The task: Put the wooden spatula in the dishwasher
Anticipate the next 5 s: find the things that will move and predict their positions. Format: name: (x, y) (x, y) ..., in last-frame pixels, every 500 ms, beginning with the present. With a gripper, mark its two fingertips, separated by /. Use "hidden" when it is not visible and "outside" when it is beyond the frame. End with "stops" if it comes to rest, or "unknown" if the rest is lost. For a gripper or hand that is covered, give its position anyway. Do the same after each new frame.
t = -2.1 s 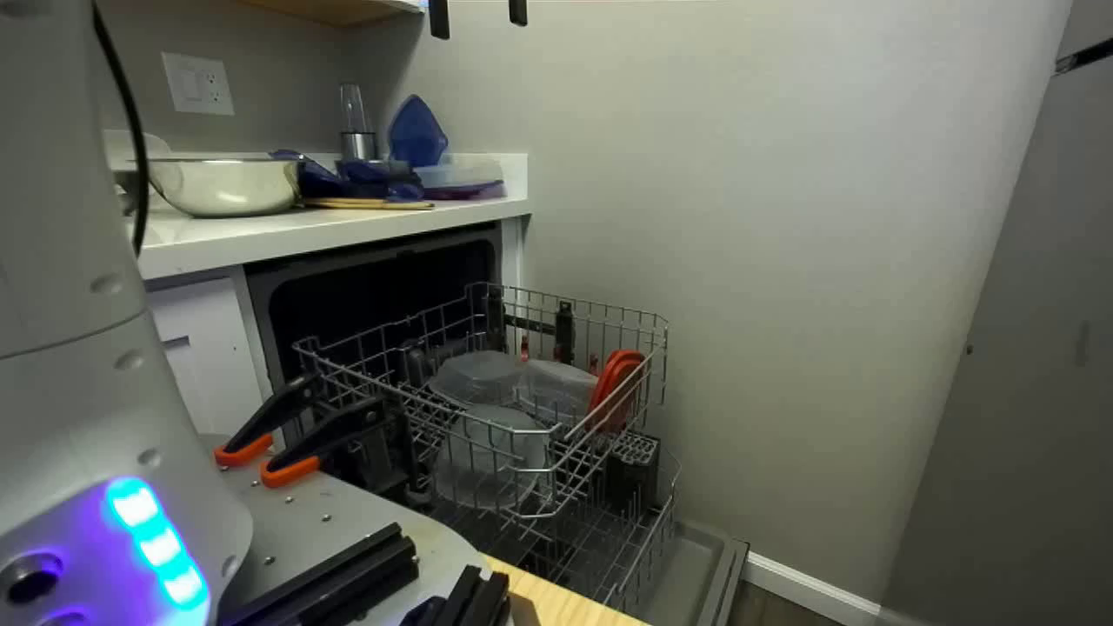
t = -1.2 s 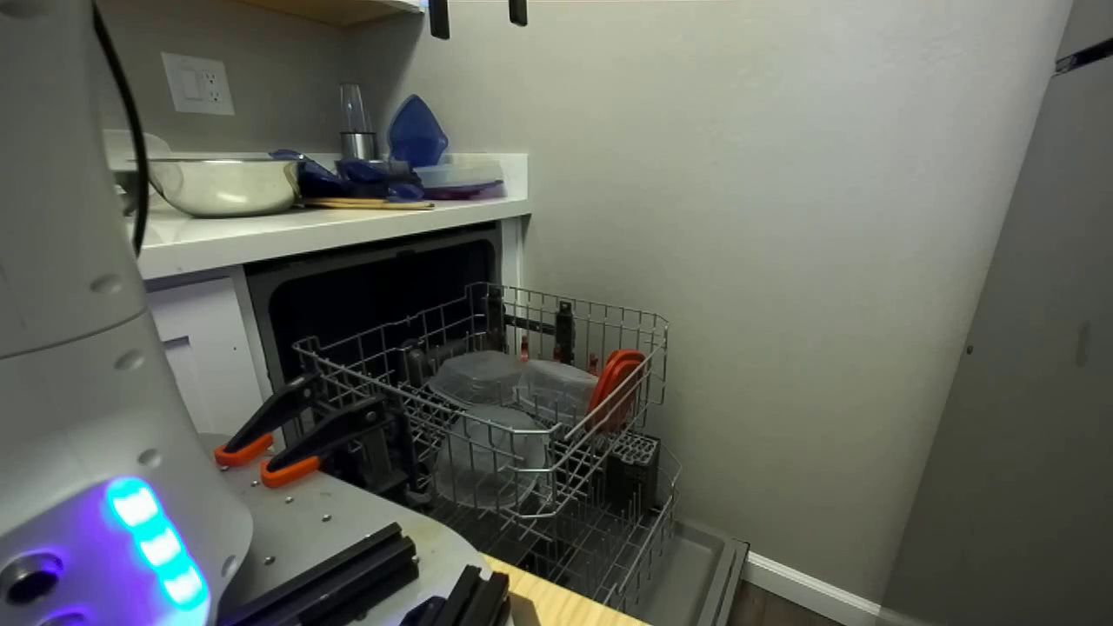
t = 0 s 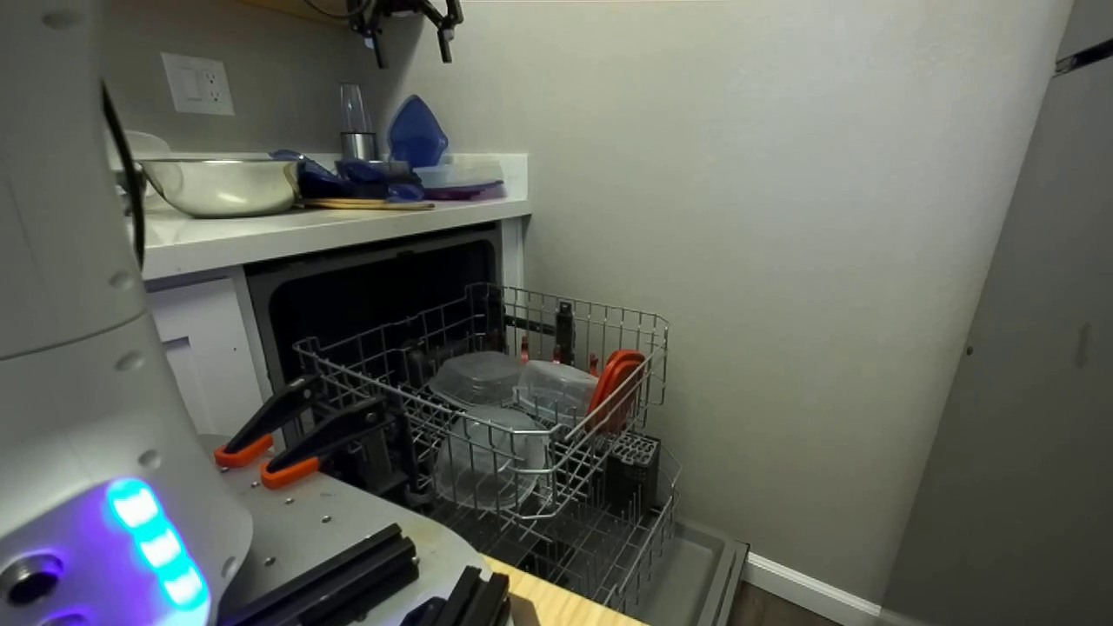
gripper: (444, 61)/(387, 68) (461, 92)/(406, 104) (462, 98)/(409, 111) (459, 98)/(406, 111) (435, 124)/(390, 135) (430, 153)/(398, 161) (419, 174)/(401, 181) (414, 188)/(400, 194) (422, 197)/(407, 202) (423, 203)/(409, 207) (423, 209)/(415, 211)

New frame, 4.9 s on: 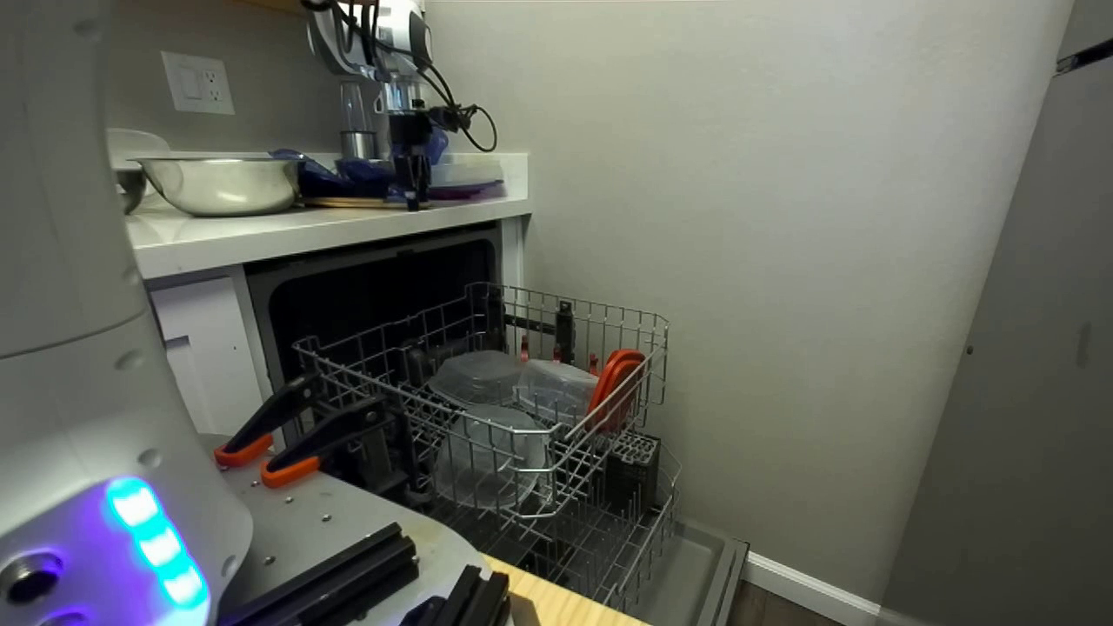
wooden spatula: (372, 203) (370, 203) (394, 192) (431, 176) (465, 167) (486, 178) (507, 190) (518, 203) (518, 218) (530, 227) (537, 245)
gripper: (423, 209)/(414, 211) (423, 209)/(418, 211) (449, 187)/(444, 188) (498, 142)/(491, 144) (518, 124)/(510, 125) (546, 82)/(538, 83) (555, 112)/(545, 113) (561, 180)/(550, 181) (560, 185)/(549, 187) (574, 191)/(563, 192) (596, 225)/(588, 226)

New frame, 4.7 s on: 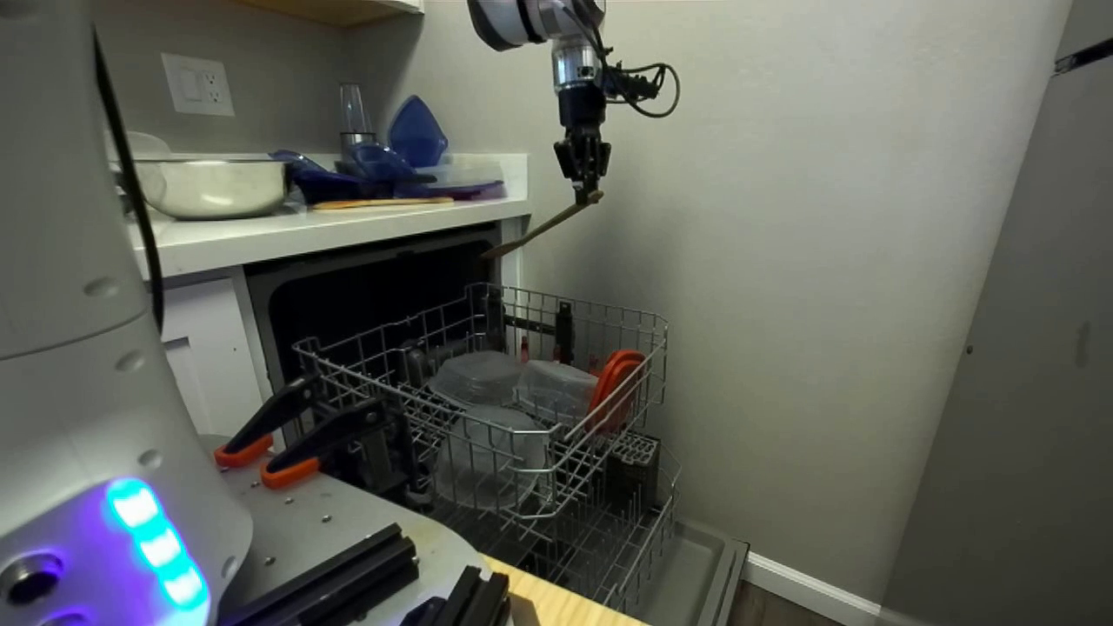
wooden spatula: (539, 230) (535, 259) (536, 272) (538, 282) (540, 292) (541, 297) (541, 301) (539, 319) (538, 333) (537, 346) (537, 346)
gripper: (592, 204)/(583, 205) (593, 241)/(585, 242) (588, 258)/(580, 260) (586, 264)/(578, 267) (589, 272)/(582, 274) (592, 274)/(585, 277) (592, 275)/(584, 278) (592, 294)/(586, 298) (587, 295)/(580, 302) (592, 287)/(575, 300) (590, 285)/(572, 299)

